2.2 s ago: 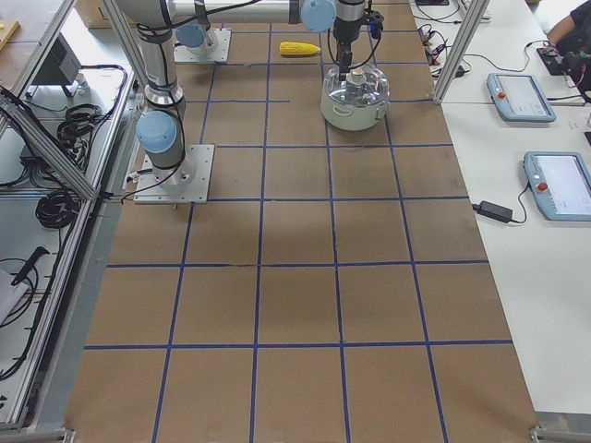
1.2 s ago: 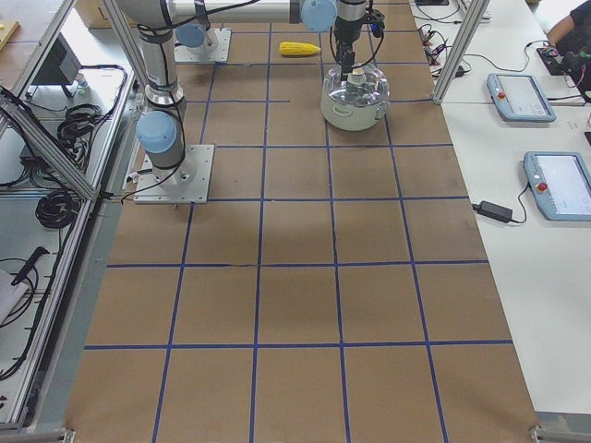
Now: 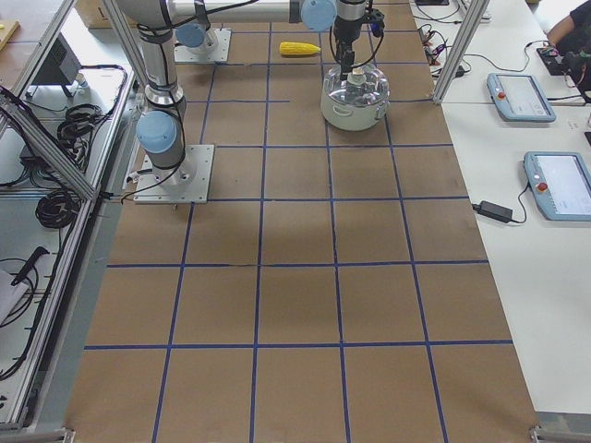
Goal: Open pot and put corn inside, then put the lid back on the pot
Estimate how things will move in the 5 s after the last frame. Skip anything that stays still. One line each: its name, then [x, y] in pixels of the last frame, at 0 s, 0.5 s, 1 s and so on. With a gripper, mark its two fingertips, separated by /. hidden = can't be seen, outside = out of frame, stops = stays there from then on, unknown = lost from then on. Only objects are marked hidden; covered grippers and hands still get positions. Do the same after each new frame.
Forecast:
robot's right gripper: [339, 61]/[344, 79] [339, 61]/[343, 79] [339, 61]/[343, 79] [343, 55]/[347, 74] [358, 43]/[361, 60] [361, 51]/[361, 67] [357, 59]/[357, 74] [357, 64]/[357, 79] [358, 65]/[358, 80] stops

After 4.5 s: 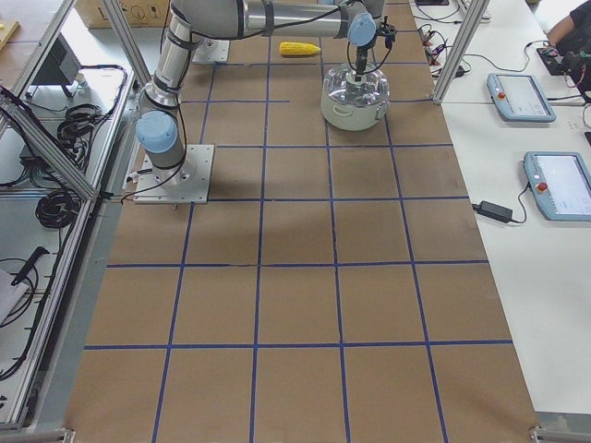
glass pot lid: [356, 84] [356, 84] [356, 83] [356, 72] [357, 62] [351, 65] [344, 68] [333, 74] [326, 79] stops
yellow corn cob: [299, 49] [299, 49] [299, 49] [299, 49] [299, 49] [299, 49] [300, 48] [303, 44] [313, 43] [337, 48] [361, 53]
robot's left gripper: outside outside outside outside outside/[303, 0] [296, 26]/[296, 37] [294, 43]/[293, 54] [295, 45]/[295, 51] [307, 35]/[307, 40] [331, 28]/[332, 33] [352, 46]/[354, 49]
robot's right gripper: [358, 67]/[357, 81] [358, 69]/[358, 81] [358, 71]/[357, 79] [358, 62]/[358, 71] [361, 48]/[360, 57] [362, 50]/[361, 59] [343, 56]/[342, 65] [331, 64]/[330, 73] [333, 63]/[331, 73] [335, 65]/[333, 75] [336, 68]/[334, 77]

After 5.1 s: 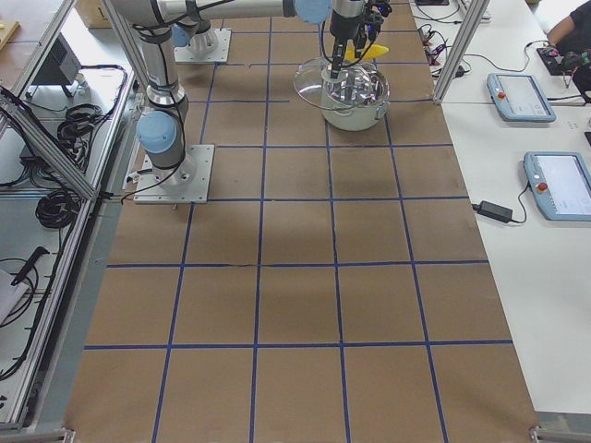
glass pot lid: [329, 82] [329, 83] [329, 84] [330, 84] [336, 78] [344, 69] [351, 70] [357, 74] [363, 79] [361, 80] [359, 82]
yellow corn cob: [366, 54] [363, 67] [361, 81] [356, 92] stops
robot's left gripper: [355, 51]/[356, 54] [360, 70]/[361, 73] [357, 78]/[359, 83] [355, 68]/[359, 80] [353, 36]/[356, 49] outside/[339, 3] outside outside stops
robot's right gripper: [336, 68]/[334, 78] [337, 68]/[336, 77] [338, 69]/[336, 78] [338, 70]/[336, 79] [339, 64]/[338, 74] [347, 53]/[347, 62] [358, 48]/[359, 57] [365, 60]/[366, 69] [364, 65]/[365, 74] [362, 68]/[363, 77] [361, 70]/[362, 79]

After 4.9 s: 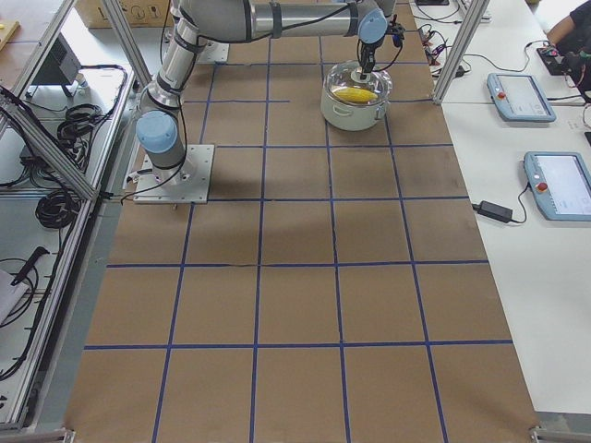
robot's right gripper: [361, 70]/[362, 78] [361, 71]/[362, 80] [359, 70]/[360, 79] [358, 69]/[359, 78] [357, 67]/[358, 76] [356, 69]/[357, 77] [357, 69]/[358, 77] [358, 68]/[359, 78] [362, 63]/[364, 77] [368, 57]/[369, 74] [352, 60]/[352, 78]

